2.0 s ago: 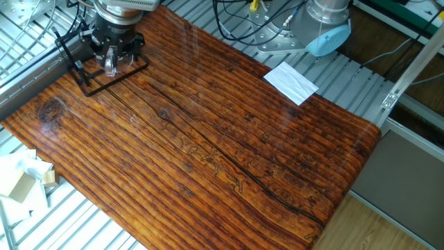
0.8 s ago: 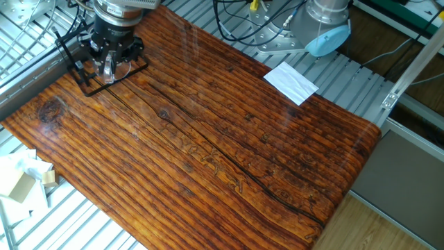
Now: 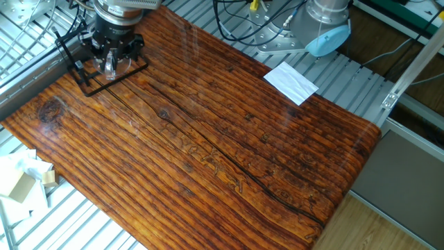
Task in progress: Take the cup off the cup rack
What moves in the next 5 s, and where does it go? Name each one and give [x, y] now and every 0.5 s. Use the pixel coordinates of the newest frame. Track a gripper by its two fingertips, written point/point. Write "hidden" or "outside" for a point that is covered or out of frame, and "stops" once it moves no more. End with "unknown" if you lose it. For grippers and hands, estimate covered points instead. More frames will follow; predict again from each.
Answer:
clear plastic cup with handle: [112, 60] [110, 55] [112, 48] [114, 44] [128, 52] [143, 63] [162, 81] [180, 98] [196, 111] [215, 127] [222, 133]
gripper: [113, 65]/[102, 65] [110, 60]/[100, 61] [113, 55]/[102, 55] [114, 51]/[103, 51] [119, 53]/[108, 53] [136, 71]/[125, 71] [154, 91]/[142, 90] [170, 108]/[159, 108] [186, 124]/[175, 123] [202, 139]/[191, 139] [211, 146]/[201, 146]

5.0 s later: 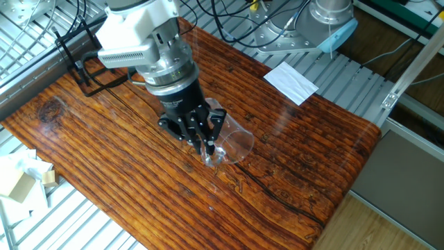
clear plastic cup with handle: [222, 133] [217, 135] [214, 135] [211, 136] [207, 135] [207, 136] [210, 138] [213, 141] [214, 143] [216, 146] [217, 148]
gripper: [211, 146]/[201, 146] [205, 147]/[195, 148] [207, 149]/[197, 150] [202, 149]/[192, 149] [197, 148]/[187, 149] [199, 148]/[189, 149] [205, 151]/[195, 152] [206, 153]/[196, 155] [207, 156]/[197, 158] [209, 157]/[199, 159] [213, 159]/[203, 161]

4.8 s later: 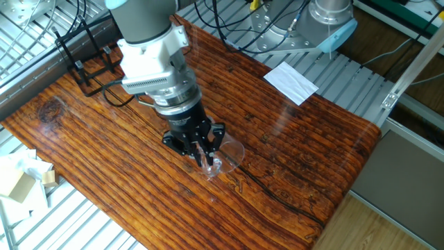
clear plastic cup with handle: [217, 147] [218, 149] [217, 151] [218, 151] [217, 149] [213, 147] [196, 147] [185, 149] [184, 153] stops
gripper: [211, 158]/[201, 160] [213, 160]/[203, 161] [213, 160]/[202, 161] [215, 159]/[200, 161] [215, 159]/[194, 162] [209, 155]/[186, 160] [206, 149]/[178, 155] [201, 146]/[173, 152] [194, 136]/[165, 141] [198, 130]/[168, 134] [207, 131]/[176, 134]

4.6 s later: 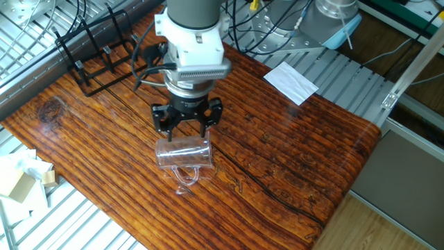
gripper: [200, 130]/[170, 134] [209, 133]/[178, 135] [213, 138]/[183, 140] [213, 140]/[183, 141] [209, 135]/[179, 136] [206, 133]/[177, 133] [209, 136]/[179, 136] [209, 138]/[180, 139] [203, 138]/[174, 138] [194, 134]/[167, 134] [189, 135]/[162, 135]

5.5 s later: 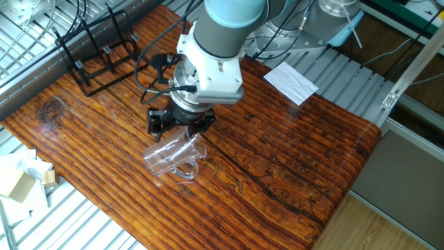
clear plastic cup with handle: [175, 153] [174, 153] [173, 153] [171, 153] [169, 153] [167, 153] [164, 153] [163, 153] stops
gripper: [185, 135]/[158, 135] [182, 135]/[155, 136] [180, 134]/[154, 135] [175, 133]/[149, 135] [168, 133]/[142, 135] [163, 133]/[135, 136] [156, 133]/[128, 136] [151, 134]/[122, 137] [149, 133]/[115, 137] [145, 132]/[109, 137] [149, 137]/[112, 142]

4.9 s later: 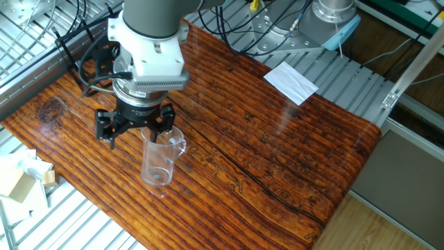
gripper: [149, 137]/[112, 141] [154, 142]/[115, 146] [154, 143]/[114, 148] [146, 138]/[102, 142] [139, 137]/[96, 140] [140, 138]/[96, 140] [143, 139]/[99, 142] [145, 140]/[102, 143] [147, 140]/[104, 143] [149, 142]/[106, 144] [150, 144]/[107, 147]

